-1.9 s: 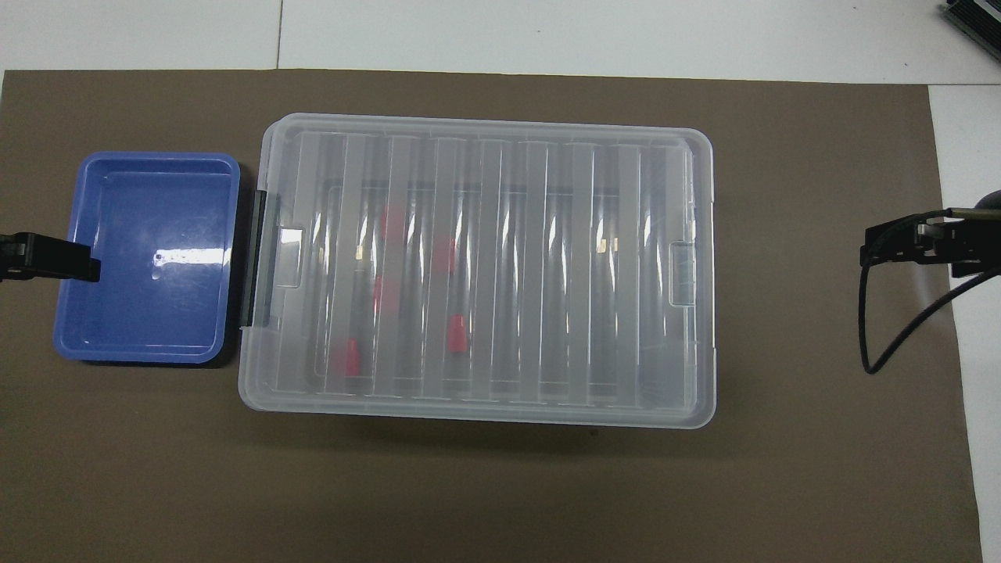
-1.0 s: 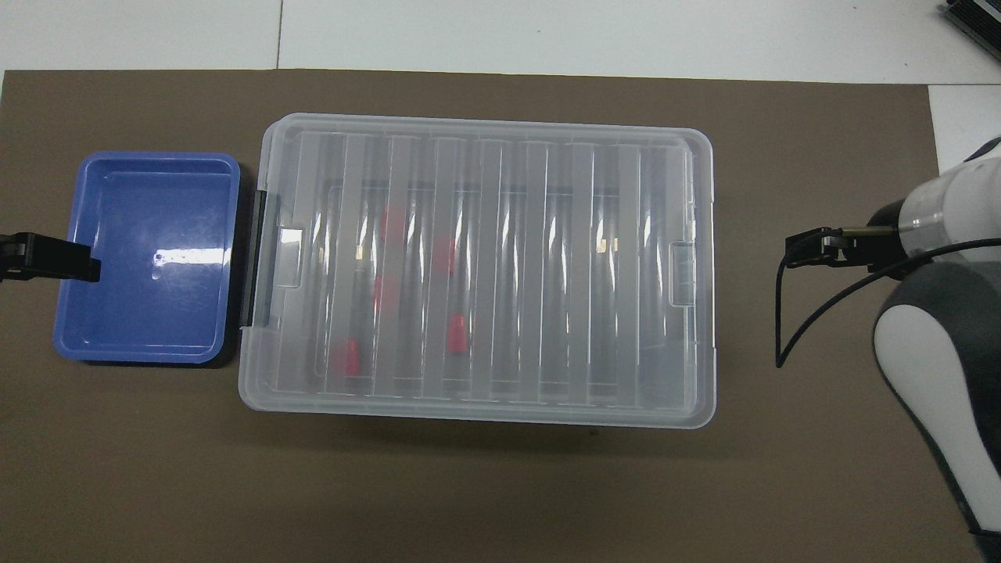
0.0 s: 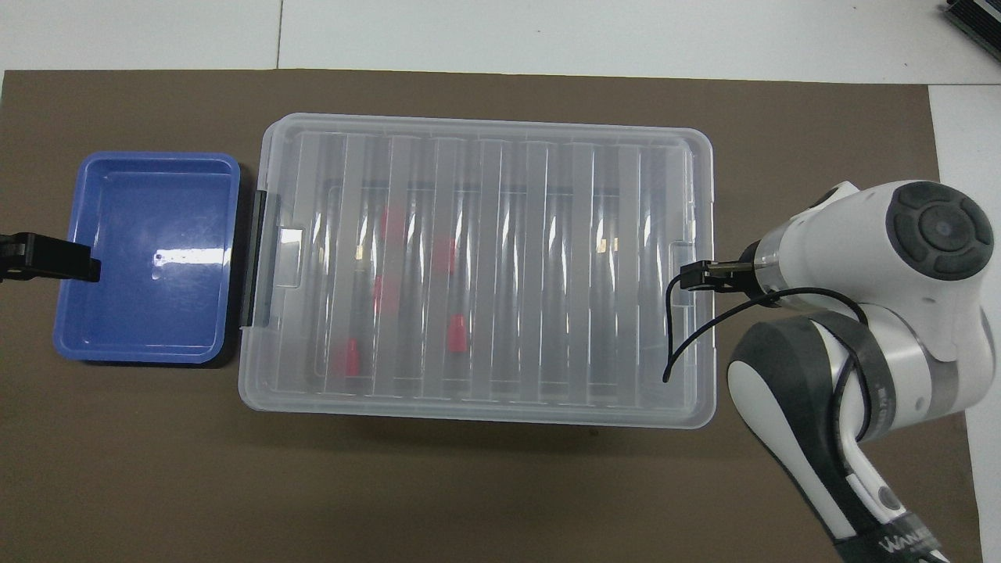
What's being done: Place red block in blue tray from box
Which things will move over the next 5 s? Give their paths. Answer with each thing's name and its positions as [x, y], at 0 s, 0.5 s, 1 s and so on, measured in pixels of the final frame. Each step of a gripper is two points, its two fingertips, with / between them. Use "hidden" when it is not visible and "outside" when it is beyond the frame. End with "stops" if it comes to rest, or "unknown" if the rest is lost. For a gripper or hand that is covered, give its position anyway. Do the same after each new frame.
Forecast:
clear plastic box lid: [483, 269] [489, 269] [544, 270] [604, 272] [656, 275] stops
robot's left gripper: [87, 269]/outside [87, 269]/outside [87, 269]/outside [87, 269]/outside [98, 272]/[6, 272] [193, 254]/[104, 278] [318, 265]/[241, 291] [386, 287]/[321, 301] [394, 293]/[334, 300] [415, 301]/[360, 306] [415, 300]/[363, 304]
robot's right gripper: [761, 285]/[696, 282] [771, 286]/[707, 283] [822, 284]/[758, 287] [876, 280]/[815, 292] [923, 281]/[863, 300] [934, 278]/[874, 298] [932, 260]/[859, 268] [927, 249]/[842, 242] [950, 251]/[864, 241] [969, 263]/[883, 250] [969, 263]/[883, 250]

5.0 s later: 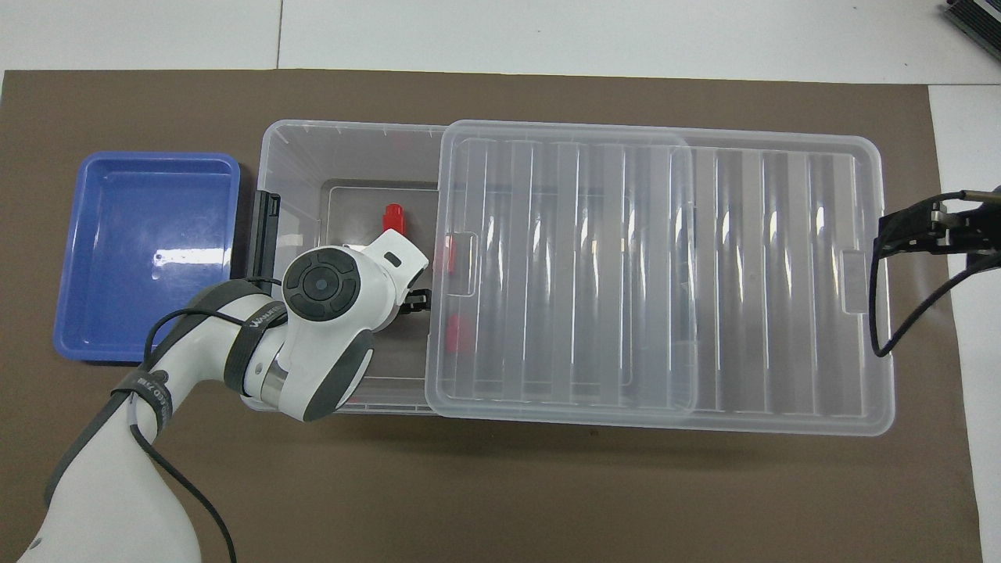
clear plastic box lid: [662, 275] [662, 275] [662, 275] [662, 275] [662, 275] [662, 275] [662, 275] [662, 275] [662, 275] [656, 275] [621, 274]
red block: hidden [385, 294] [382, 292] [375, 288] [360, 285] [237, 272] [98, 257] [83, 266] [122, 287] [152, 282] [159, 269]
robot's left gripper: [415, 300]/[363, 304] [410, 293]/[359, 297] [397, 294]/[375, 295] [392, 292]/[372, 293] [371, 280]/[347, 282] [273, 272]/[244, 274] [77, 261]/[47, 258] [92, 272]/[67, 268] [136, 298]/[114, 296] [156, 285]/[136, 284] [169, 271]/[149, 271]
robot's right gripper: [969, 263]/[883, 250] [969, 263]/[883, 250] [969, 263]/[883, 250] [969, 263]/[883, 250] [969, 263]/[883, 250] [969, 263]/[883, 250] [969, 263]/[883, 250] [948, 251]/[899, 243] [918, 268]/[917, 268] [896, 272]/[895, 272] [858, 268]/[858, 268]

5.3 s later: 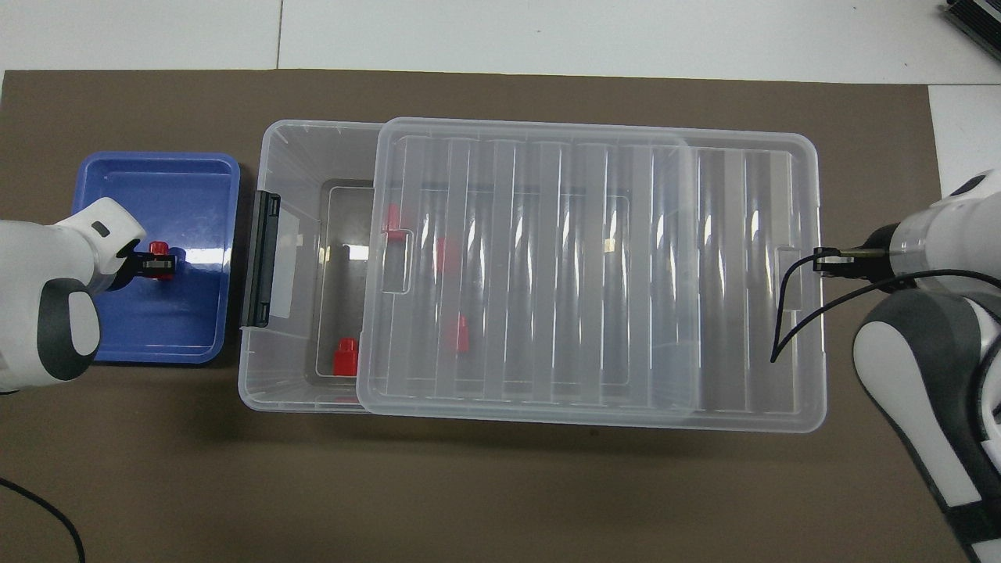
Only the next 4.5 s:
clear plastic box lid: [594, 272] [537, 270] [493, 269] [482, 269] stops
robot's left gripper: [166, 261]/[145, 261] [174, 258]/[133, 257] [151, 258]/[86, 255] [87, 273]/[4, 266] [89, 285]/[2, 274] [94, 303]/[2, 289] [132, 289]/[47, 275] [150, 287]/[61, 279] stops
robot's right gripper: [827, 268]/[826, 268] [769, 278]/[769, 278] [724, 286]/[723, 286] [721, 289]/[720, 289] [782, 288]/[758, 289] [899, 280]/[825, 274] [946, 263]/[865, 255] [955, 255]/[872, 247] [943, 258]/[859, 247] [943, 261]/[859, 251]

